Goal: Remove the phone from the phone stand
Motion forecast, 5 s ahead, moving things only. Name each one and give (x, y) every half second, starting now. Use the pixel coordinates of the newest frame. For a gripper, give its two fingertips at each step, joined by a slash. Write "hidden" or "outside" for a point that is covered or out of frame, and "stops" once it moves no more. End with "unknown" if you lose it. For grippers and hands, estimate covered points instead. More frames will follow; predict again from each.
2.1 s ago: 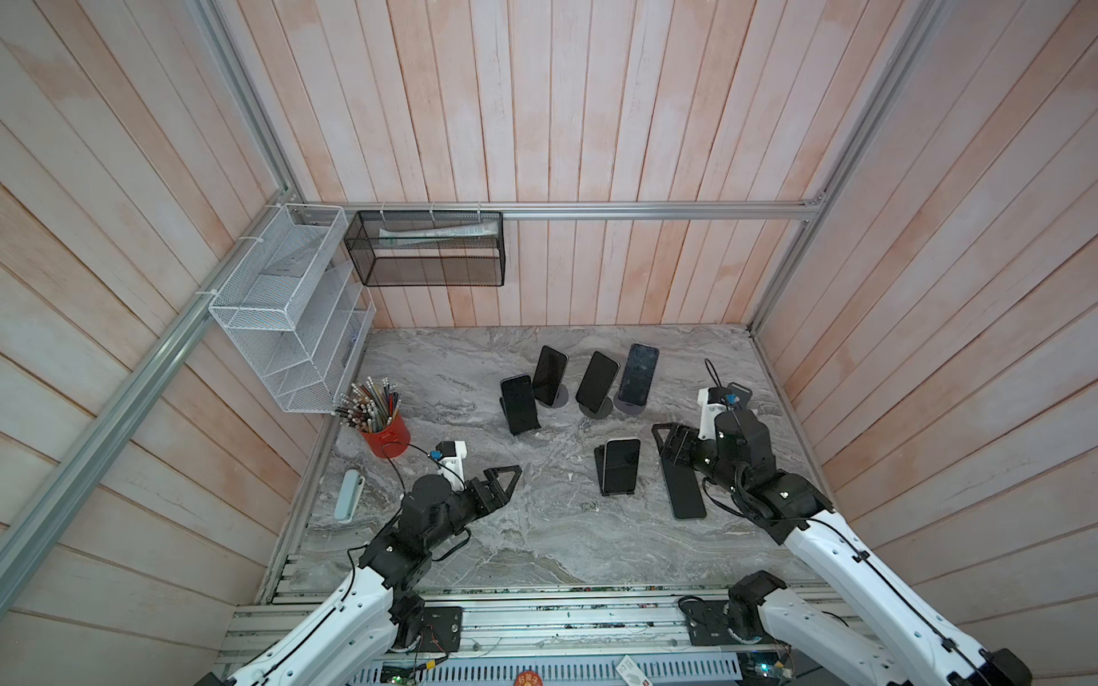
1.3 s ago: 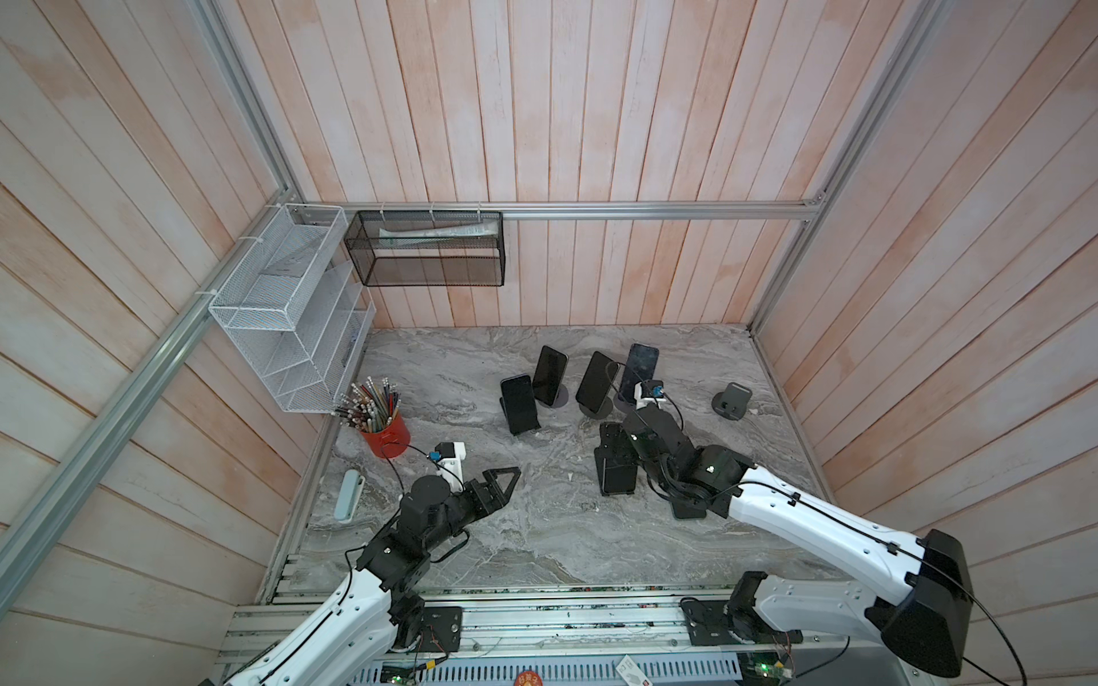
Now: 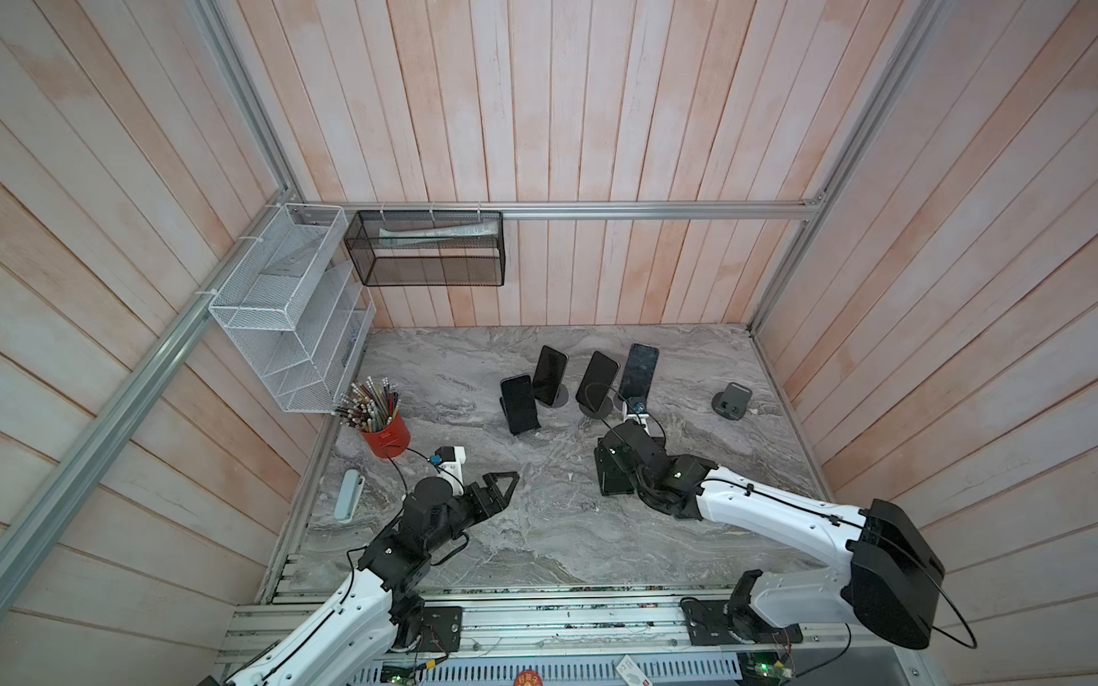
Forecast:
black phone with silver edge: (621, 466) (621, 466) (621, 465) (622, 461) (632, 453) (674, 435) (716, 431) (718, 423) (707, 410) (692, 402) (684, 401)
robot's right gripper: (602, 442)/(640, 441) (605, 442)/(638, 442) (606, 441)/(638, 440) (611, 437)/(644, 435) (618, 429)/(652, 426) (662, 405)/(697, 407) (713, 405)/(750, 411) (708, 409)/(743, 412) (692, 383)/(724, 385) (675, 379)/(703, 381) (669, 375)/(696, 379)

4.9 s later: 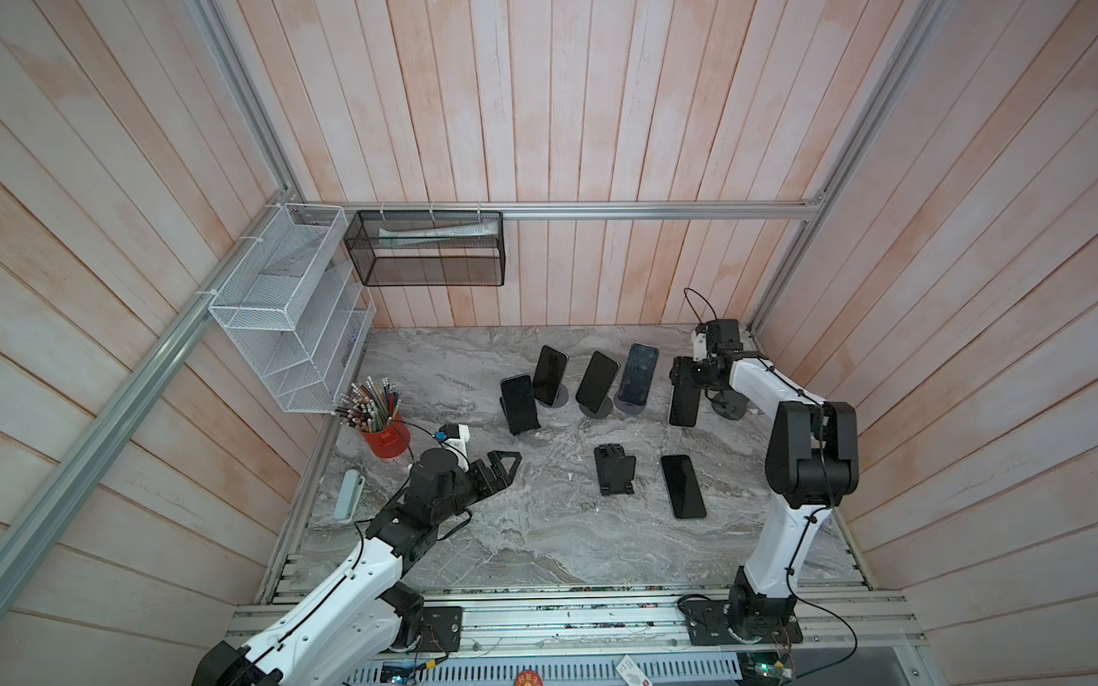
black phone with silver edge: (684, 400) (681, 406) (678, 418) stops
black folding phone stand: (614, 470) (614, 470) (614, 470) (614, 470) (614, 470) (614, 470) (614, 470) (614, 470) (568, 473) (499, 467) (485, 463)
robot's left gripper: (492, 470)/(520, 457) (492, 469)/(519, 455) (491, 467)/(518, 453) (495, 468)/(522, 456) (496, 471)/(524, 459) (508, 473)/(538, 462) (514, 486)/(544, 476) (502, 491)/(531, 480) (473, 476)/(508, 462) (423, 482)/(456, 458) (421, 485)/(452, 460)
robot's right gripper: (670, 375)/(696, 379) (666, 382)/(693, 386) (658, 396)/(685, 399) (656, 399)/(685, 403) (661, 394)/(694, 400) (622, 423)/(661, 422) (597, 461)/(637, 459) (600, 464)/(628, 464) (558, 471)/(587, 466) (484, 462)/(513, 456) (464, 464)/(500, 456)

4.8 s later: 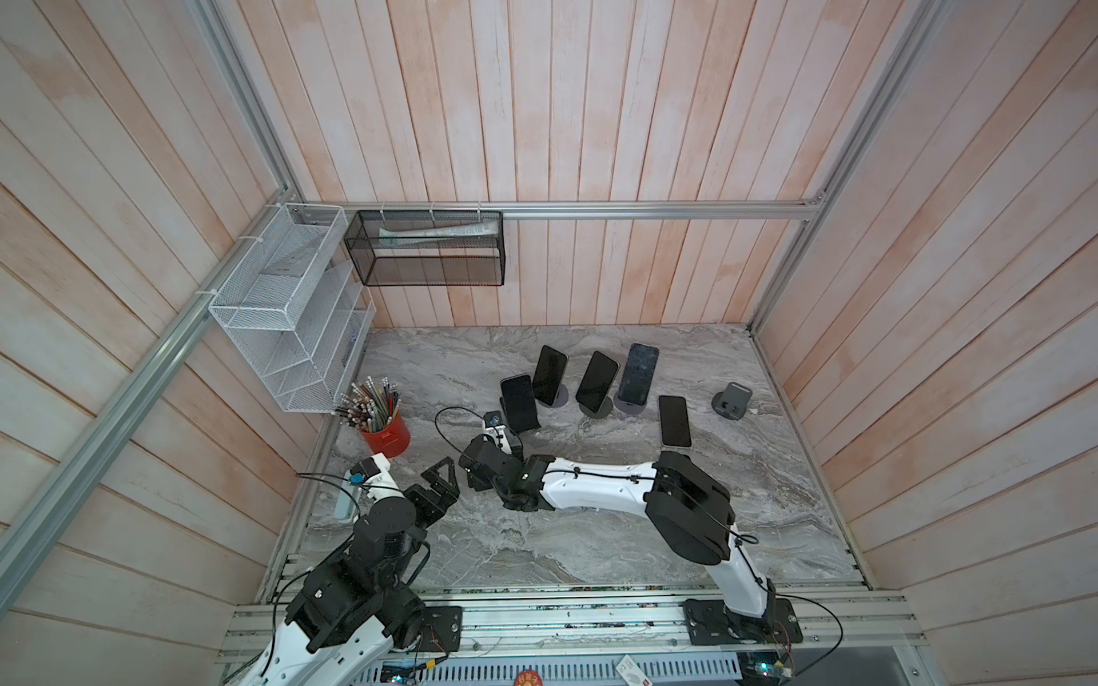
robot's left gripper: (420, 485)/(451, 461) (432, 481)/(465, 459) (467, 465)/(505, 447) (486, 445)/(526, 432) (473, 469)/(508, 454) (466, 480)/(501, 464) (456, 488)/(489, 468) (445, 490)/(477, 468) stops
robot's right gripper: (470, 461)/(501, 455) (476, 463)/(515, 450) (570, 456)/(613, 447) (599, 466)/(640, 459) (560, 461)/(602, 448) (558, 433)/(597, 422) (533, 409)/(571, 399) (508, 391)/(546, 380) (496, 383)/(534, 371) stops

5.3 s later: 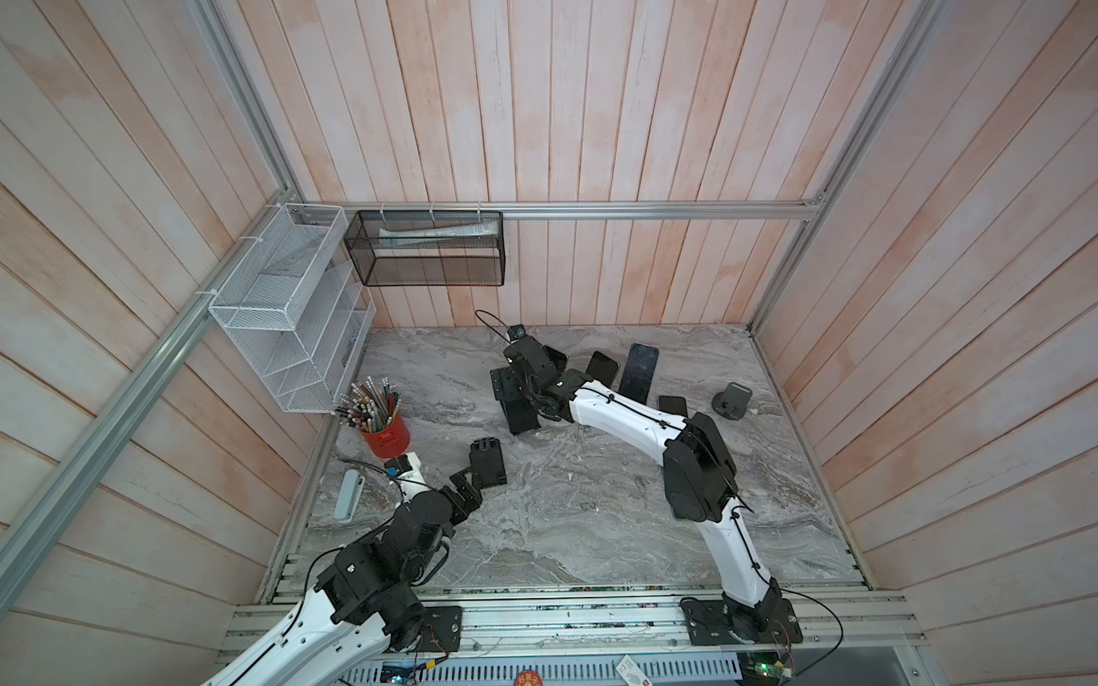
black phone: (520, 405) (520, 405) (520, 405) (520, 405) (520, 405) (520, 404) (524, 403) (546, 413) (600, 456) (634, 483) (640, 487)
robot's left gripper: (438, 490)/(474, 470) (438, 490)/(474, 470) (438, 490)/(474, 470) (438, 490)/(474, 470) (437, 490)/(474, 470) (437, 490)/(474, 470) (438, 487)/(476, 467) (443, 477)/(481, 460) (450, 469)/(488, 455) (465, 467)/(504, 455) (476, 465)/(512, 453)
robot's right gripper: (493, 377)/(528, 368) (495, 385)/(530, 376) (495, 386)/(527, 377) (496, 386)/(526, 379) (497, 387)/(525, 379) (497, 388)/(525, 380) (500, 382)/(529, 373) (526, 390)/(557, 380) (582, 437)/(614, 430) (621, 459)/(653, 456) (625, 461)/(656, 459)

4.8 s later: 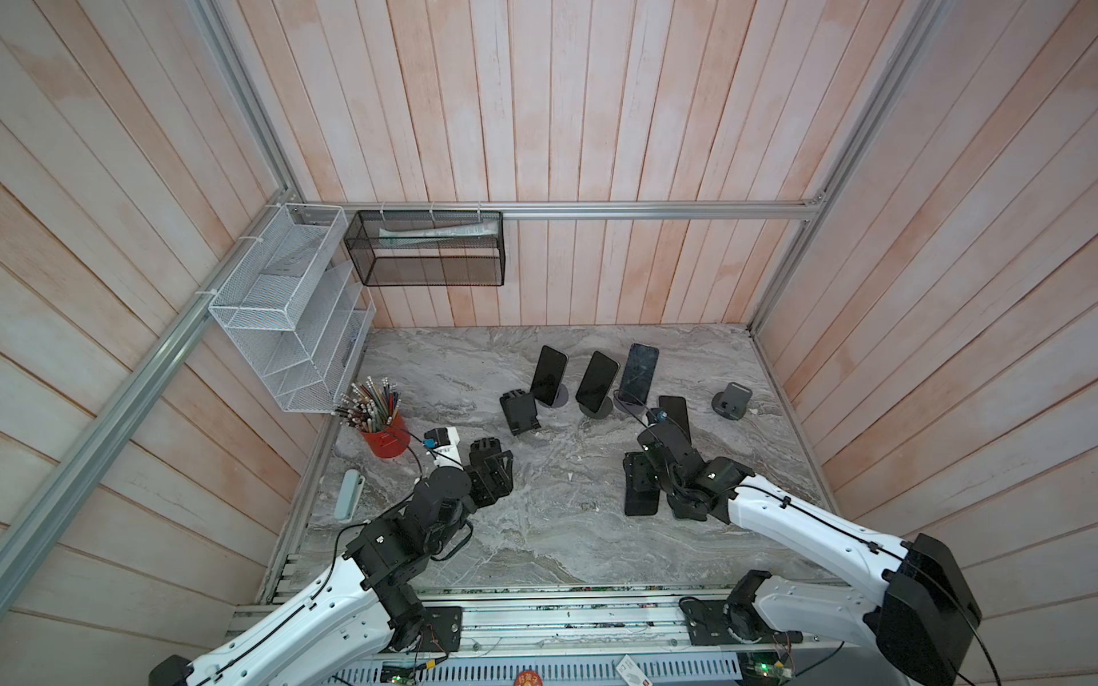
robot's left gripper: (473, 467)/(511, 455) (480, 466)/(516, 454) (483, 467)/(518, 455) (488, 467)/(525, 455) (489, 462)/(526, 450) (493, 443)/(533, 436) (484, 443)/(525, 436) (480, 462)/(516, 451) (475, 458)/(511, 450) (466, 457)/(502, 447) (467, 477)/(499, 464)
robot's right gripper: (625, 463)/(657, 461) (622, 461)/(653, 459) (622, 467)/(651, 466) (623, 472)/(652, 470) (622, 476)/(655, 474) (620, 454)/(656, 452) (618, 378)/(659, 379) (637, 359)/(679, 365) (641, 345)/(682, 352) (643, 346)/(682, 354) (652, 359)/(691, 368)

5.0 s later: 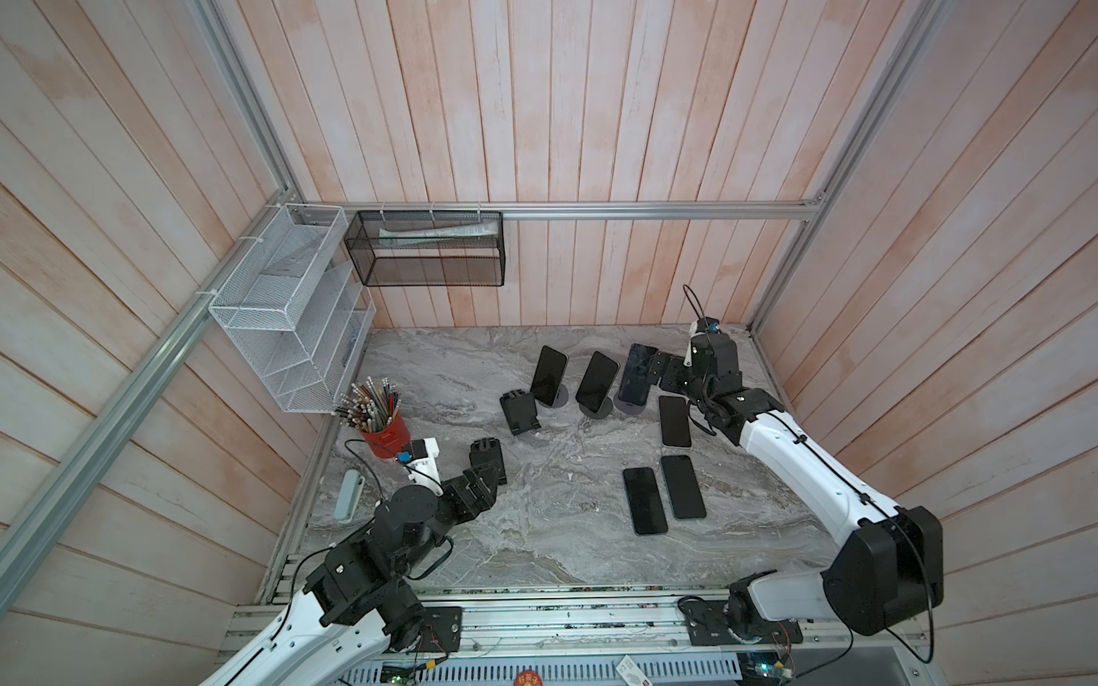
robot's right gripper: (652, 359)/(691, 368) (633, 347)/(671, 356) (626, 330)/(665, 336) (625, 334)/(663, 339) (627, 336)/(665, 342) (628, 345)/(663, 351) (627, 354)/(659, 359) (626, 354)/(655, 359) (627, 355)/(654, 359) (631, 355)/(658, 359) (637, 346)/(666, 350)

